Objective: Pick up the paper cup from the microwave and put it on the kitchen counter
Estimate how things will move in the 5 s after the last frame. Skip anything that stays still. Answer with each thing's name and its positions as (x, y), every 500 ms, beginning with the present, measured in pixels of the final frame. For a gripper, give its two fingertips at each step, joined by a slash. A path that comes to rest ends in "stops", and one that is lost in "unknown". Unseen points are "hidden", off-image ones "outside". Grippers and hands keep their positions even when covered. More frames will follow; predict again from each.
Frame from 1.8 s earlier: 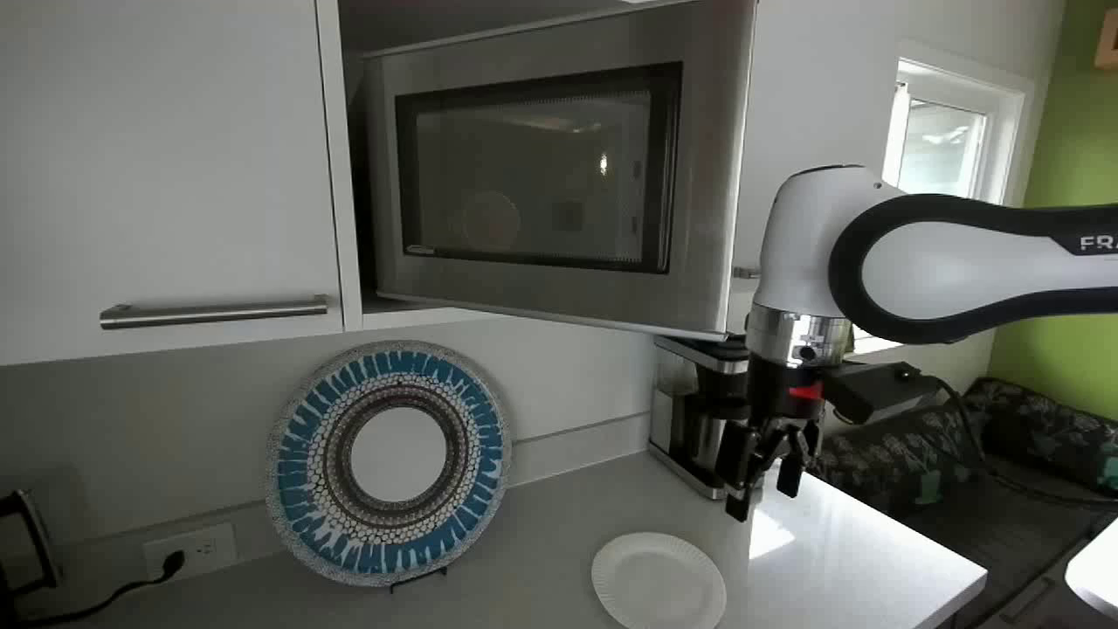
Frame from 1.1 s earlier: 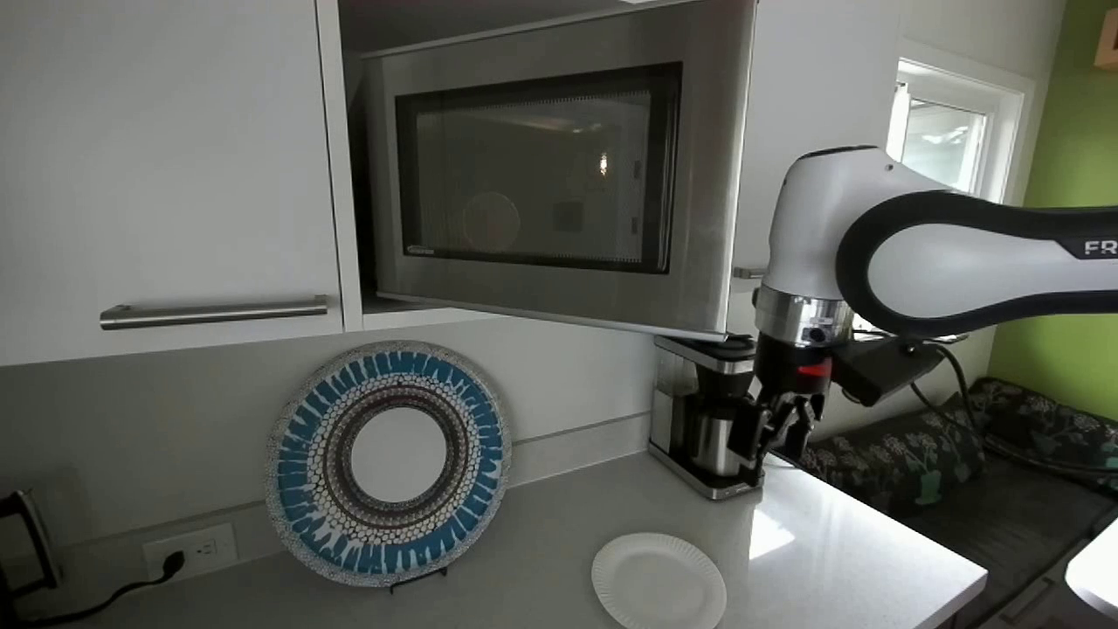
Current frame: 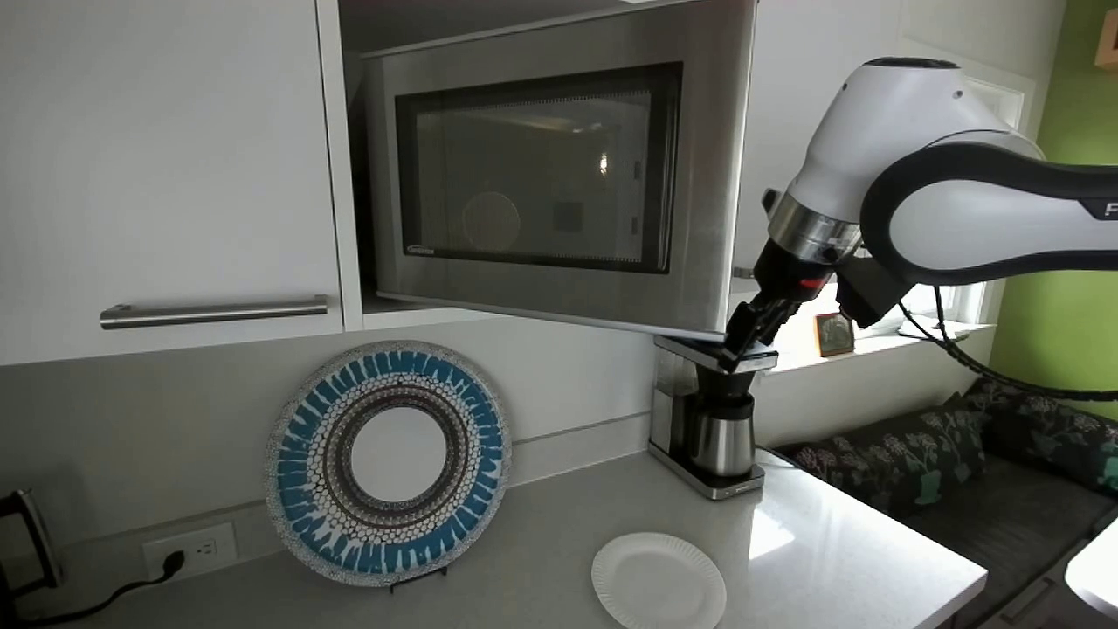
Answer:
gripper: (760, 341)/(726, 367) (713, 291)/(684, 313) (675, 285)/(642, 301) (673, 286)/(642, 309) (651, 237)/(620, 270) (645, 220)/(608, 247) (640, 208)/(600, 229) (611, 212)/(569, 219) (580, 222)/(537, 223) stops

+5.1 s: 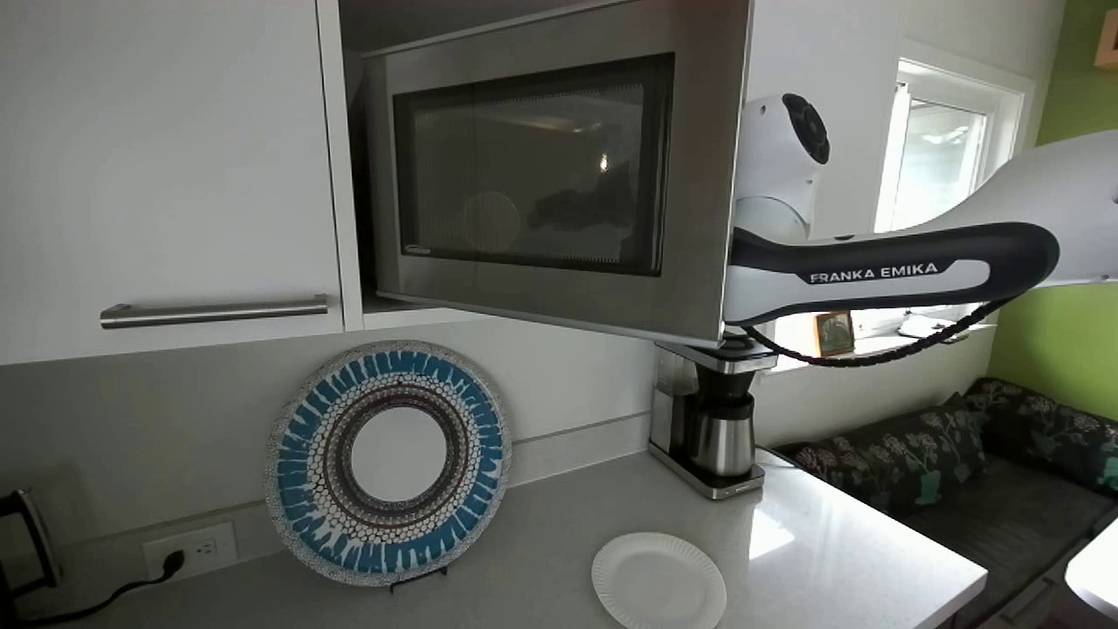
gripper: (573, 223)/(530, 223) (575, 221)/(533, 221) (568, 214)/(528, 210) (558, 205)/(520, 195) (560, 203)/(524, 194) (557, 210)/(520, 201) (560, 211)/(523, 205) (560, 212)/(523, 205) (560, 212)/(523, 205) (560, 212)/(523, 205) (538, 237)/(498, 235)

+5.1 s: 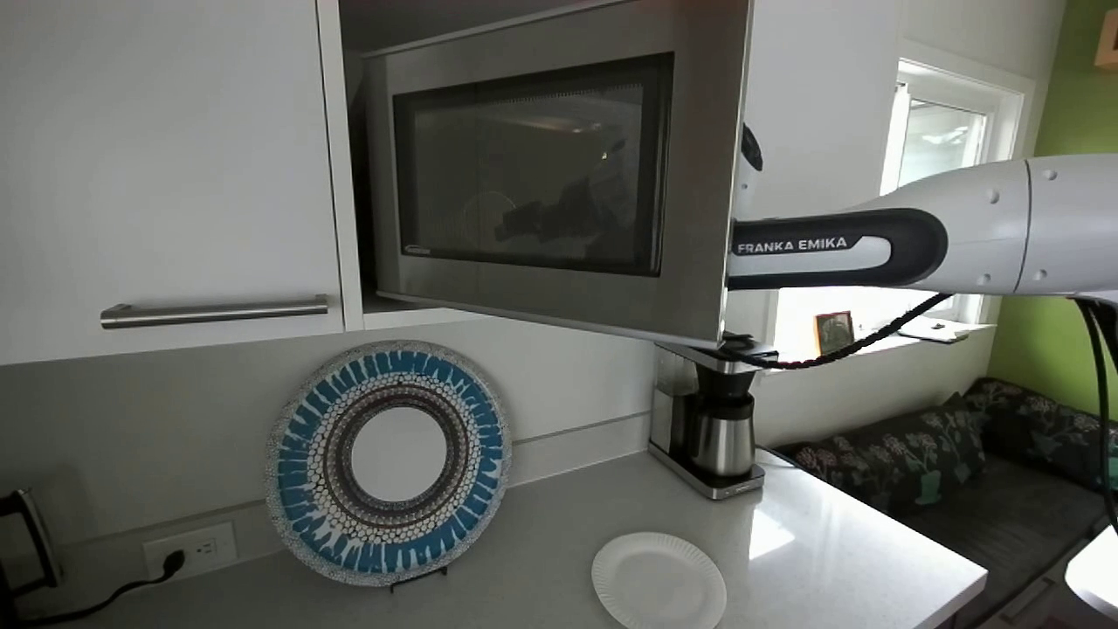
patterned paper cup: (489, 222) (488, 222) (484, 219) (482, 204) (483, 186) (511, 177) (549, 170) (578, 173) (606, 176) hidden hidden
gripper: (538, 236)/(498, 236) (528, 227)/(491, 229) (500, 226)/(486, 227) (495, 213)/(494, 213) (494, 193)/(493, 193) (532, 183)/(531, 183) (580, 179)/(578, 179) (596, 186)/(595, 186) (597, 182)/(596, 182) (644, 172)/(643, 171) (689, 261)/(689, 261)

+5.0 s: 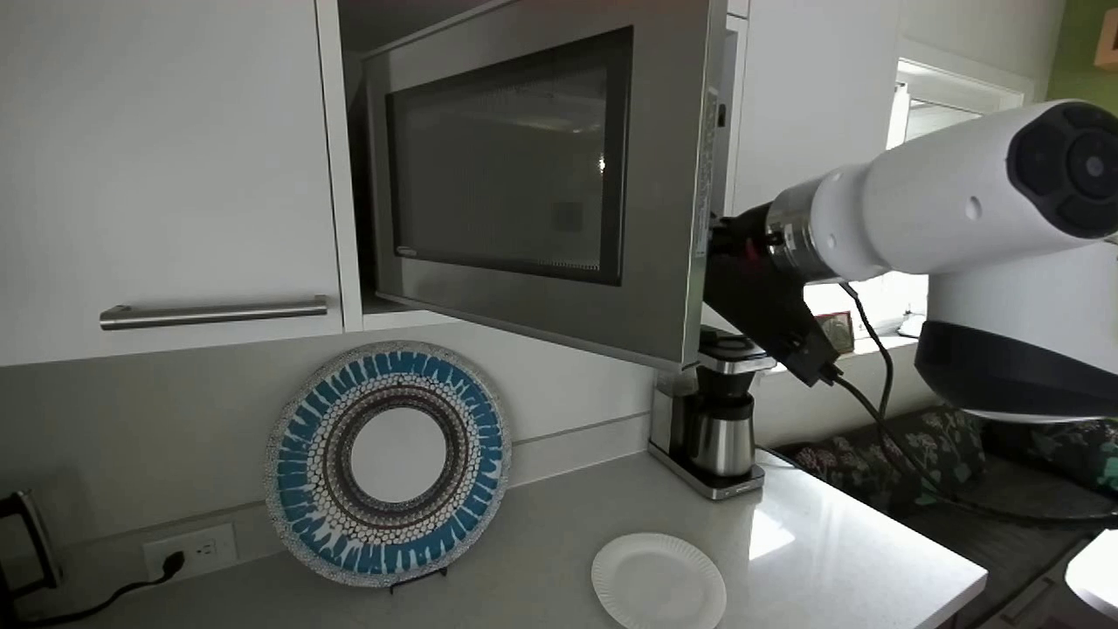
patterned paper cup: hidden (728, 278) (728, 287) (734, 337) (748, 405) (767, 451) (793, 493) (828, 527) (839, 551) (831, 567) (830, 570)
gripper: (689, 261)/(689, 261) (748, 301)/(747, 300) (751, 301)/(750, 301) (748, 348)/(747, 347) (771, 443)/(770, 442) (804, 498)/(803, 497) (818, 499)/(817, 498) (866, 540)/(865, 539) (866, 565)/(865, 564) (875, 569)/(848, 549) (899, 545)/(841, 507)

